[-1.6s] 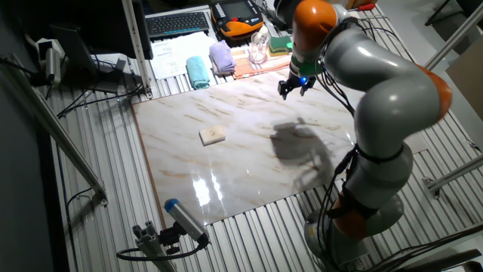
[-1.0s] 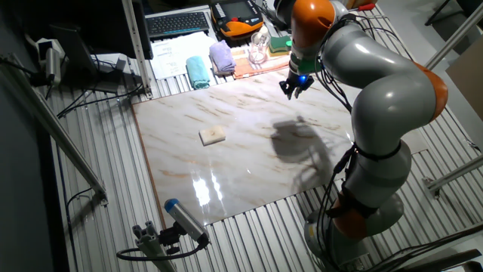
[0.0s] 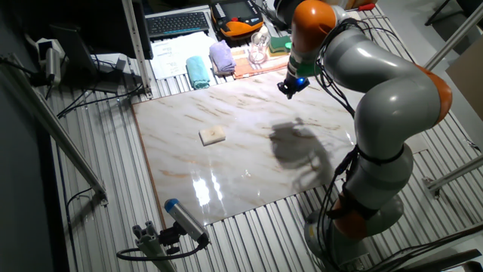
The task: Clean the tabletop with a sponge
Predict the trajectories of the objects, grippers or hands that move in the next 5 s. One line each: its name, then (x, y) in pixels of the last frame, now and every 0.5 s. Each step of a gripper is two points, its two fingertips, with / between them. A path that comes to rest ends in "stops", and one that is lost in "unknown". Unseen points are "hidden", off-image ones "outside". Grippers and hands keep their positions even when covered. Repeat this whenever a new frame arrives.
gripper: (287, 96)/(287, 96) (281, 97)/(281, 97) (274, 98)/(274, 98) (266, 101)/(266, 101) (265, 104)/(265, 104) (264, 104)/(264, 104) (263, 108)/(263, 108) stops

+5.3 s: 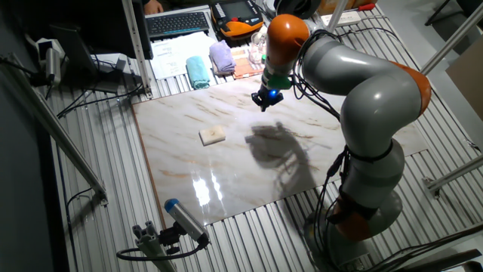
gripper: (263, 108)/(263, 108) (260, 106)/(260, 106) (251, 105)/(251, 105) (244, 109)/(244, 109) (238, 113)/(238, 113) (232, 117)/(232, 117) (228, 119)/(228, 119) (225, 120)/(225, 120) (224, 122)/(224, 122) (222, 125)/(222, 125) (221, 126)/(221, 126)

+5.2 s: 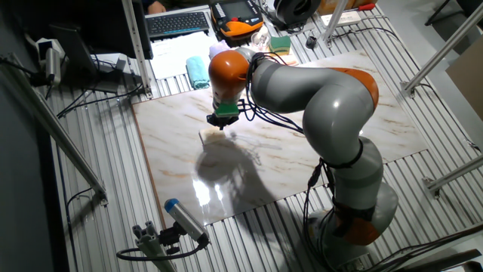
gripper: (222, 126)/(222, 126) (222, 126)/(222, 126) (222, 126)/(222, 126) (219, 127)/(219, 127) (217, 127)/(217, 127) (216, 128)/(216, 128) (215, 129)/(215, 129) (214, 131)/(214, 131) (214, 132)/(214, 132) (210, 133)/(217, 132) (208, 132)/(219, 130)

